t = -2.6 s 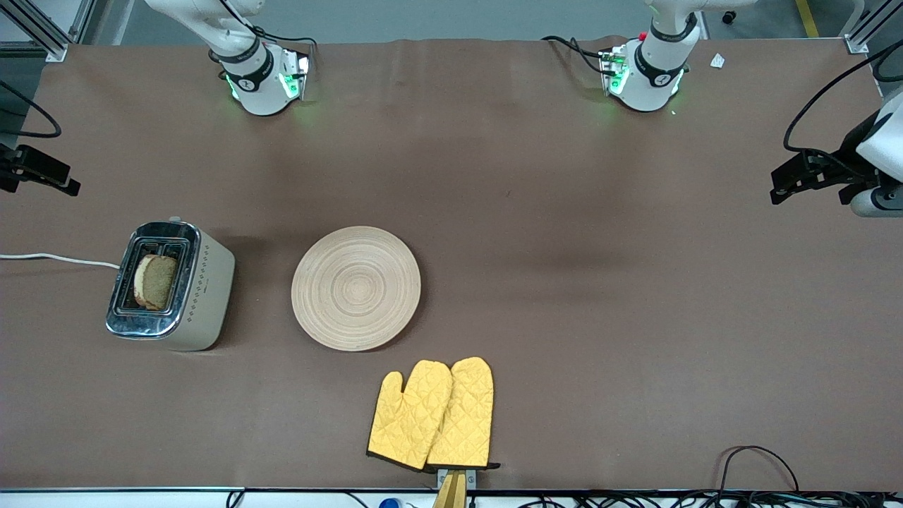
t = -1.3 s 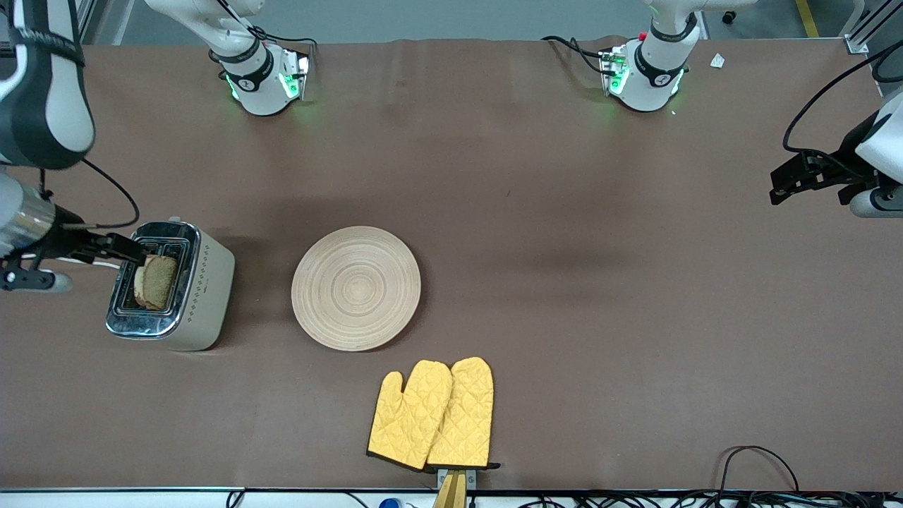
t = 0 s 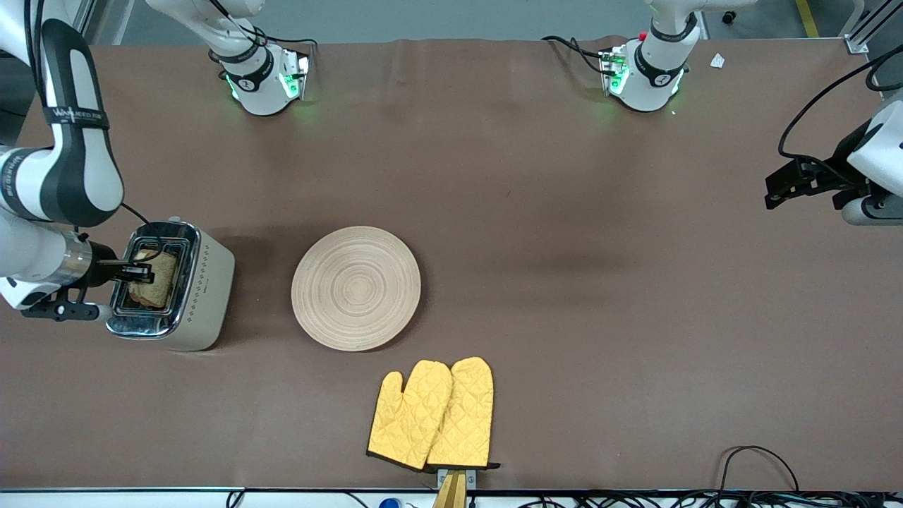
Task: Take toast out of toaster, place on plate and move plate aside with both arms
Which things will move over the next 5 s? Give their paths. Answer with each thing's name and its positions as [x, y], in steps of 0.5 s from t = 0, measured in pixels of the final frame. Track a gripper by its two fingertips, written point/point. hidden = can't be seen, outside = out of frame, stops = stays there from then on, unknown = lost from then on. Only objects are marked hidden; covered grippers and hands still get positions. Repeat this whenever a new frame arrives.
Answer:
slice of toast: [154, 279] [220, 280] [286, 280] [352, 281] [343, 283] [332, 286] stops
robot's left gripper: [770, 204]/[832, 204] [765, 203]/[827, 204] [774, 204]/[837, 204] [772, 207]/[834, 207] [772, 207]/[834, 207] [760, 211]/[820, 212] [720, 221]/[771, 225] [644, 253]/[681, 256] [538, 287]/[567, 289] [456, 291]/[478, 291] [413, 291]/[436, 291]
robot's right gripper: [144, 277]/[149, 278] [128, 257]/[134, 257] [218, 262]/[223, 262] [338, 276]/[343, 277] [342, 279]/[346, 280] [310, 282]/[314, 283] [295, 281]/[316, 285] [242, 282]/[276, 285] [148, 265]/[193, 267] [57, 214]/[111, 218] [23, 184]/[80, 187]

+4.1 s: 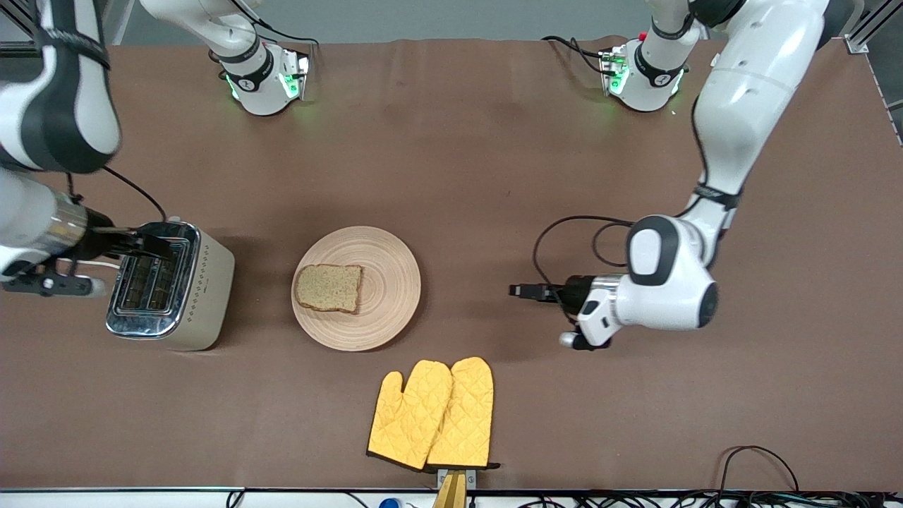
slice of toast: [329, 288] [329, 288] [329, 288] [329, 288] [329, 288] [335, 299] [376, 321] [468, 320] [566, 314] [618, 298] [618, 294]
round wooden plate: [356, 288] [356, 288] [356, 288] [356, 288] [355, 288] [361, 300] [407, 323] [499, 323] [598, 317] [650, 300] [649, 296]
robot's left gripper: [511, 290]/[537, 292] [438, 291]/[460, 290] [410, 291]/[432, 291] [395, 283]/[418, 285] [401, 284]/[406, 286] [404, 294]/[407, 295] [447, 321]/[449, 321] [554, 328]/[555, 328] [657, 319]/[658, 319] [701, 301]/[701, 302] [696, 298]/[697, 300]
robot's right gripper: [121, 254]/[169, 257] [31, 195]/[87, 199] [26, 185]/[82, 188] [39, 184]/[96, 186] [45, 184]/[102, 185] [24, 182]/[82, 184] stops

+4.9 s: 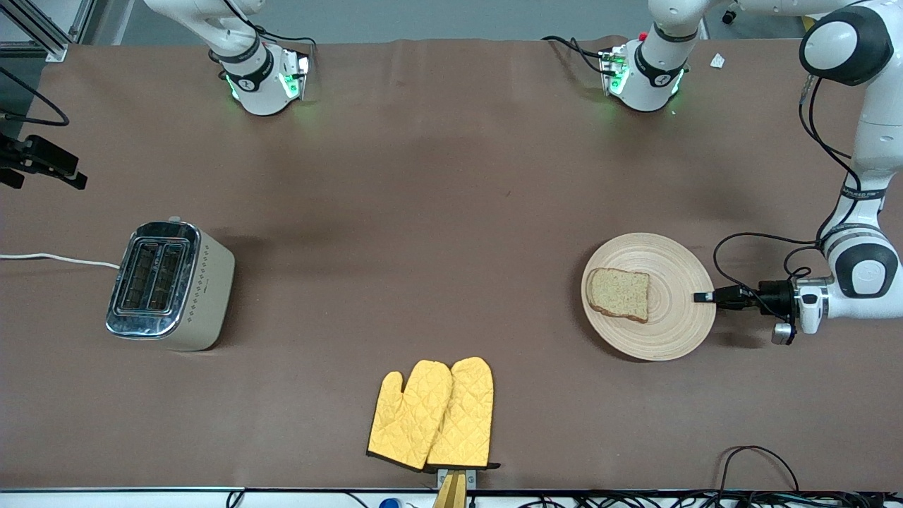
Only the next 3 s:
robot's left gripper: [695, 298]/[696, 299] [725, 296]/[732, 304] [780, 292]/[812, 306] [748, 252]/[798, 266] [761, 209]/[822, 218] [763, 209]/[826, 215] [771, 193]/[836, 197]

